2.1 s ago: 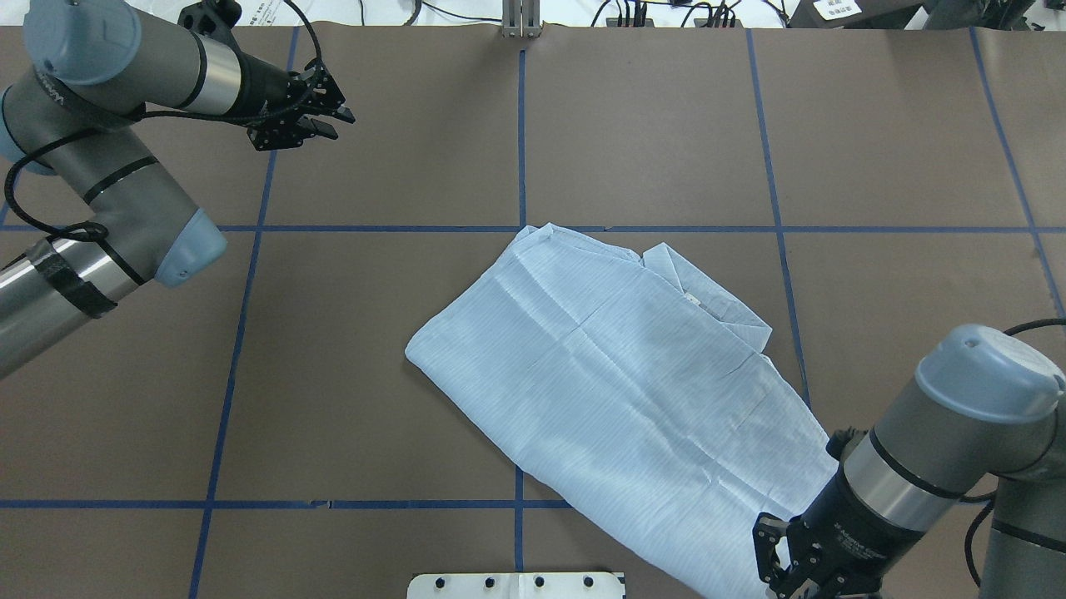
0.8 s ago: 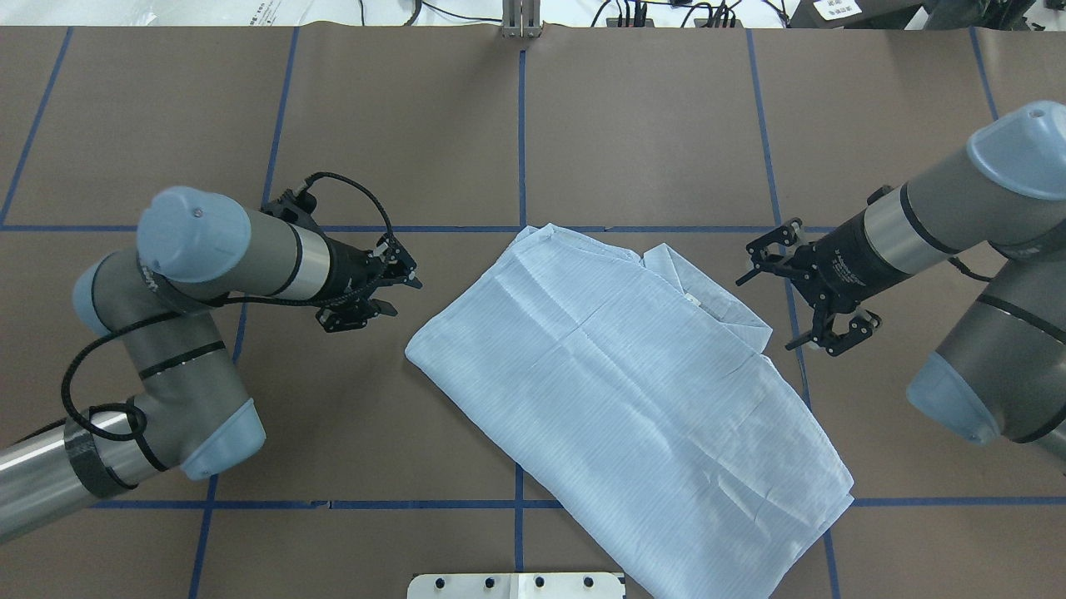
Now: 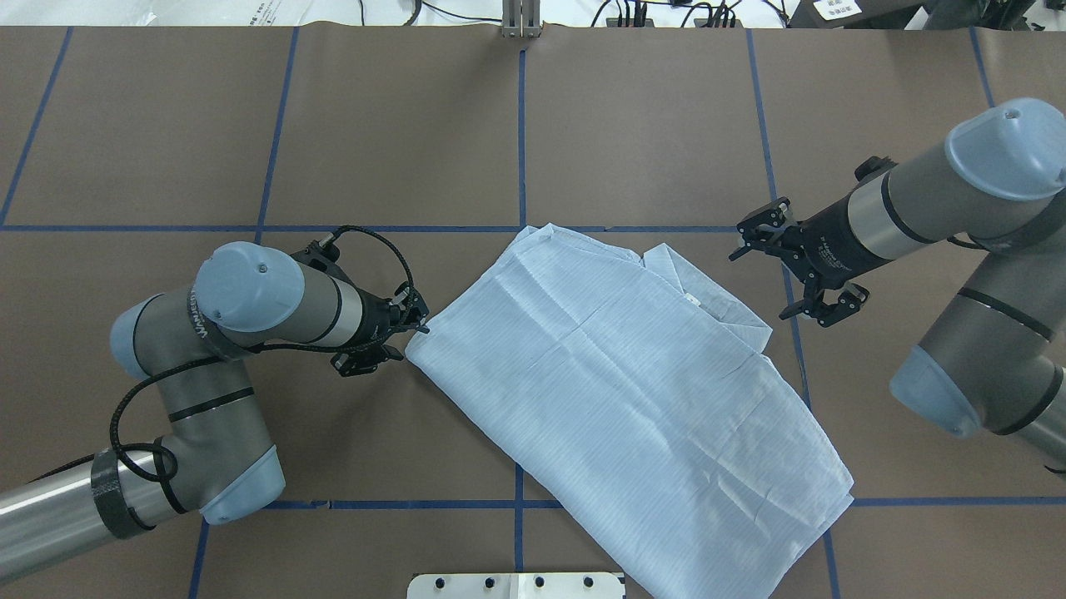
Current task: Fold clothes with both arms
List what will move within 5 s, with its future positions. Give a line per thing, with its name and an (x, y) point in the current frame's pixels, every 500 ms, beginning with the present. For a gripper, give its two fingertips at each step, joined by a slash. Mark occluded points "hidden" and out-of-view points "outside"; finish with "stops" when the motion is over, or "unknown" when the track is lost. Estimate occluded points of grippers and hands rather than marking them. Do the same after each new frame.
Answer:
light blue shirt: (636, 406) (636, 406) (613, 389) (587, 371) (557, 347) (527, 316) stops
robot's left gripper: (400, 353)/(424, 328) (402, 356)/(425, 334) (411, 349)/(418, 341) (404, 293)/(404, 293) (397, 166)/(397, 166) (394, 118)/(399, 113) (357, 138)/(375, 121) (331, 152)/(348, 136) stops
robot's right gripper: (734, 259)/(780, 312) (732, 262)/(777, 314) (726, 266)/(772, 317) (714, 266)/(760, 317) (708, 265)/(755, 316) (669, 269)/(716, 318) (607, 314)/(653, 363) (576, 381)/(618, 432) (577, 418)/(616, 472) (589, 428)/(625, 479) (598, 437)/(635, 487)

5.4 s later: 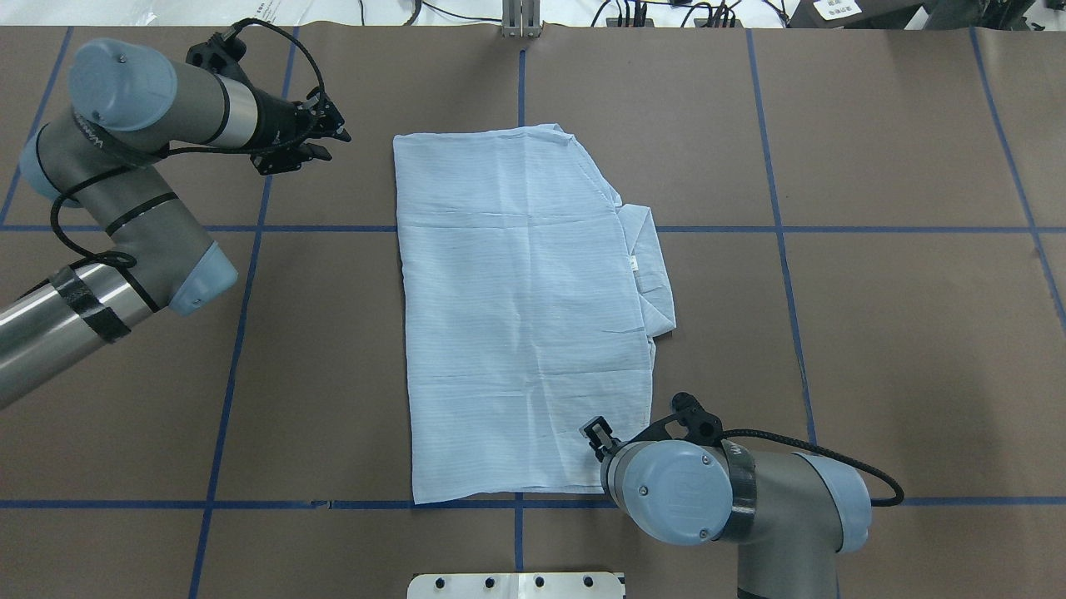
robot's left gripper: (330, 153)/(348, 136) (331, 152)/(349, 135) (332, 152)/(350, 135) (336, 154)/(354, 136) (367, 276)/(384, 255) (400, 420)/(420, 397) (403, 469)/(426, 443) (407, 490)/(430, 465) (409, 502)/(431, 477) (413, 502)/(428, 486) (424, 494)/(424, 494)
robot's right gripper: (599, 444)/(635, 492) (602, 453)/(632, 492) (610, 467)/(619, 479) (613, 472)/(613, 473) stops

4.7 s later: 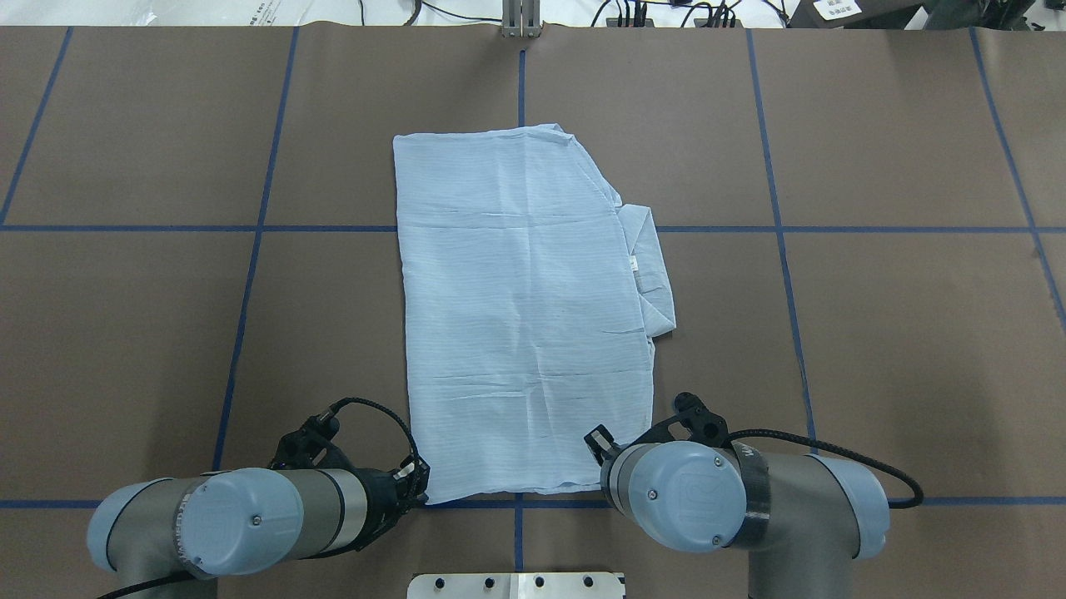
light blue shirt: (525, 314) (524, 310) (521, 286) (518, 250) (520, 244) (520, 241) (519, 229) (517, 219) (515, 210) stops
robot's left gripper: (420, 496)/(423, 493) (427, 491)/(427, 491) (412, 403)/(412, 403) (397, 301)/(397, 301) (405, 259)/(405, 259) (411, 218)/(411, 218) (407, 169)/(407, 169) (403, 139)/(403, 139) (402, 132)/(402, 132) (407, 125)/(407, 125) (407, 125)/(407, 124)
robot's right gripper: (613, 471)/(613, 472) (609, 465)/(609, 466) (613, 392)/(614, 393) (625, 306)/(626, 307) (613, 270)/(614, 271) (593, 224)/(593, 225) (573, 164)/(573, 165) (571, 141)/(572, 141) stops

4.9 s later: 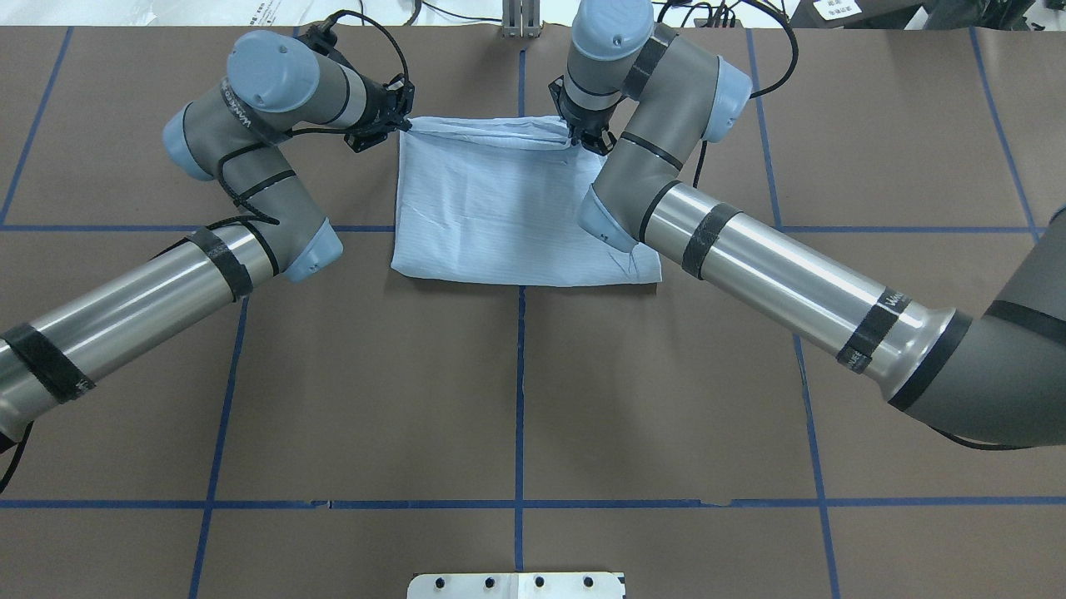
robot's left gripper: (407, 125)/(407, 125) (398, 127)/(412, 112) (361, 116)/(379, 102) (238, 132)/(260, 128) (69, 158)/(104, 164) outside outside outside outside stops
robot's right gripper: (576, 140)/(577, 141) (566, 116)/(592, 146) (608, 94)/(650, 133) (721, 116)/(774, 144) (868, 151)/(927, 162) (1013, 185)/outside (1063, 213)/outside outside outside outside outside

